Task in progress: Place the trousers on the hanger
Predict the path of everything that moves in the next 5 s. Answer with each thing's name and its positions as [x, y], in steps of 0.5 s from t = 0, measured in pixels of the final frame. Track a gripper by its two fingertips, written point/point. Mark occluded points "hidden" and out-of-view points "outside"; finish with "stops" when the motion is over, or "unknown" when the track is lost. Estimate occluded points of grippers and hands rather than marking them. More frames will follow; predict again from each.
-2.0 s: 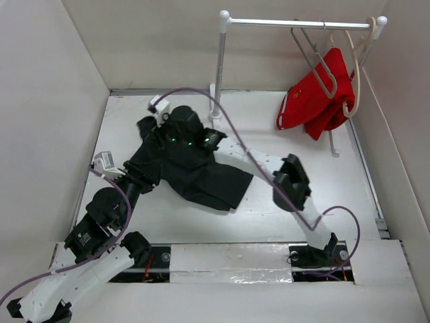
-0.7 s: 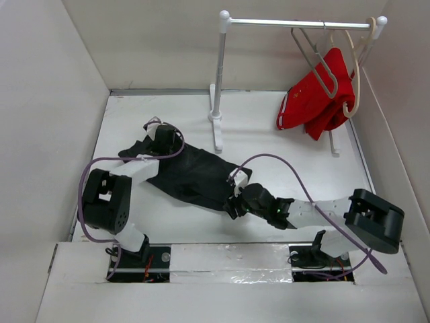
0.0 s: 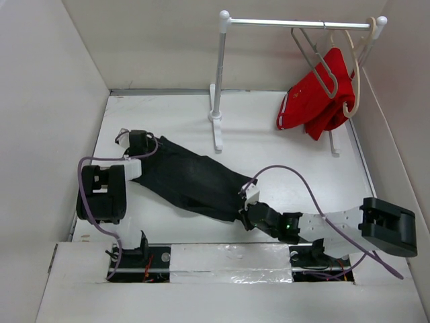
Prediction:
black trousers: [186, 180] [188, 183] [189, 184] [188, 183] [189, 183] [189, 183] [193, 180] [200, 177] stops
robot's left gripper: [154, 152]/[157, 145] [160, 145]/[162, 142] [202, 174]/[202, 174] [209, 203]/[209, 203] [220, 205]/[220, 205] [217, 193]/[218, 193] [215, 193]/[217, 193] [213, 186]/[218, 186] [215, 182]/[221, 181] [214, 174]/[214, 174] [215, 170]/[215, 170]
robot's right gripper: [239, 213]/[239, 213] [248, 210]/[257, 204] [252, 180]/[253, 180] [251, 176]/[253, 176] [248, 188]/[262, 181] [244, 205]/[252, 201] [258, 184]/[258, 184] [264, 172]/[268, 171] [260, 182]/[260, 182] [273, 152]/[274, 152] [328, 58]/[353, 52]

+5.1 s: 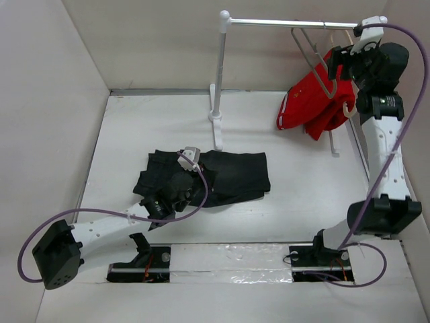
grey hanger: [315, 61] [314, 59] [313, 57] [315, 60] [304, 96] [279, 142] [272, 160] [272, 164] [281, 160] [278, 166] [268, 175]
robot's left gripper: [215, 170]/[215, 170] [215, 171]/[216, 171] [215, 171]/[216, 172] [211, 170]/[219, 172] [217, 171]/[221, 172] [248, 159]/[253, 160] [273, 164]/[280, 165] [276, 164]/[282, 164] [280, 165]/[281, 165] [266, 178]/[266, 178] [263, 182]/[263, 182]
robot's right gripper: [327, 58]/[351, 52] [325, 73]/[332, 71] [322, 73]/[323, 73] [328, 73]/[329, 72] [316, 109]/[317, 109] [289, 166]/[290, 166] [282, 178]/[283, 177] [280, 177]/[281, 177] [281, 180]/[282, 180] [275, 185]/[284, 182] [273, 180]/[273, 180]

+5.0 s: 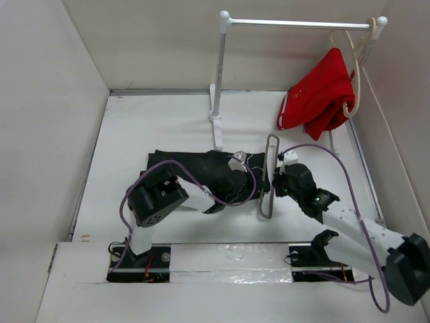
black trousers: [202, 178] [202, 178] [202, 178] [212, 177] [227, 177] [235, 178] [232, 178] [228, 177] [231, 178] [236, 180] [236, 184]
grey hanger: [268, 176] [266, 174] [265, 174] [258, 172] [248, 172] [241, 173] [235, 171] [230, 169] [230, 171] [231, 173] [234, 173]
robot's left gripper: [263, 182]/[263, 182] [260, 180]/[260, 180] [259, 178]/[260, 178] [256, 176]/[257, 176] [241, 177]/[241, 177] [236, 177]/[236, 177] [228, 174]/[228, 174] [227, 175]/[227, 175] [225, 176]/[226, 176] [225, 177]/[226, 177] [231, 177]/[231, 177]
robot's right gripper: [273, 181]/[273, 181] [265, 175]/[270, 174] [261, 176]/[267, 175] [274, 168]/[274, 168] [300, 169]/[300, 169] [303, 167]/[303, 167] [295, 177]/[306, 177] [279, 176]/[293, 176] [293, 170]/[293, 170] [300, 171]/[300, 171] [277, 165]/[277, 165]

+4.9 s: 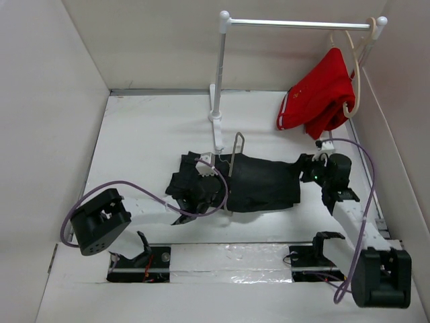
black trousers: [235, 183] [239, 186] [238, 186] [237, 188] [239, 188] [241, 190] [245, 191] [249, 191] [250, 192] [247, 193] [245, 193]
grey hanger: [232, 172] [239, 175] [239, 174] [239, 175] [241, 173] [243, 173] [247, 174] [248, 174] [247, 177] [245, 182] [243, 182]
robot's left gripper: [229, 177]/[229, 177] [236, 180]/[236, 180] [233, 178]/[234, 178] [234, 179]/[234, 179] [235, 177]/[235, 177] [230, 174]/[240, 173] [237, 169]/[245, 169] [247, 167]/[248, 167] [245, 169]/[246, 169] [243, 173]/[244, 173] [241, 175]/[242, 175]
robot's right gripper: [286, 166]/[296, 165] [239, 201]/[245, 196] [227, 204]/[236, 198] [221, 210]/[228, 204] [221, 208]/[226, 204] [229, 208]/[232, 206] [237, 212]/[239, 209] [239, 214]/[241, 211] [240, 211]/[250, 202] [237, 197]/[247, 193] [232, 196]/[239, 193]

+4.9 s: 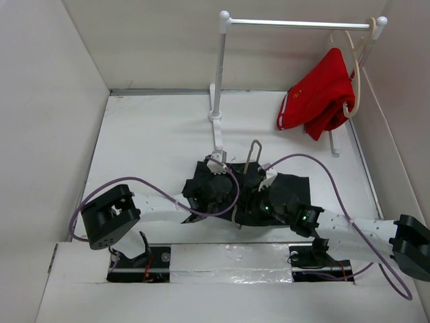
black trousers: [246, 193] [242, 192] [244, 182] [246, 176] [246, 162] [258, 132] [262, 107] [263, 94] [273, 84] [278, 82] [280, 78]
grey hanger: [244, 183] [241, 180] [245, 170] [249, 163] [253, 144] [262, 106] [265, 80] [269, 65] [277, 55] [284, 55] [289, 50]
robot's left gripper: [242, 174]/[243, 174] [239, 173]/[239, 173] [242, 169]/[251, 169] [246, 157]/[262, 161] [227, 145]/[245, 151] [196, 148]/[210, 150] [200, 163]/[214, 164] [207, 175]/[221, 176] stops
robot's right gripper: [233, 197]/[241, 193] [232, 193]/[236, 191] [237, 188]/[239, 186] [246, 179]/[248, 178] [247, 160]/[248, 160] [257, 114]/[258, 115] [257, 79]/[258, 81] [262, 69]/[262, 70] [274, 54]/[274, 56] [278, 58]/[278, 60] [282, 52]/[282, 54]

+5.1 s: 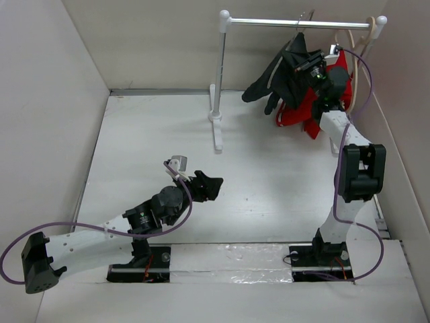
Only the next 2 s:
black trousers: [281, 77] [283, 82] [280, 94] [279, 77] [278, 88]
grey hanger: [290, 48] [290, 54] [290, 61] [291, 51] [290, 58]
robot's left gripper: [205, 177]/[219, 178] [205, 178]/[219, 178] [200, 171]/[215, 171] [192, 167]/[208, 167] [162, 163]/[173, 162]
robot's right gripper: [283, 50]/[283, 52] [284, 56]/[284, 60] [293, 55]/[300, 64] [318, 64]/[340, 72] [310, 150]/[337, 141]

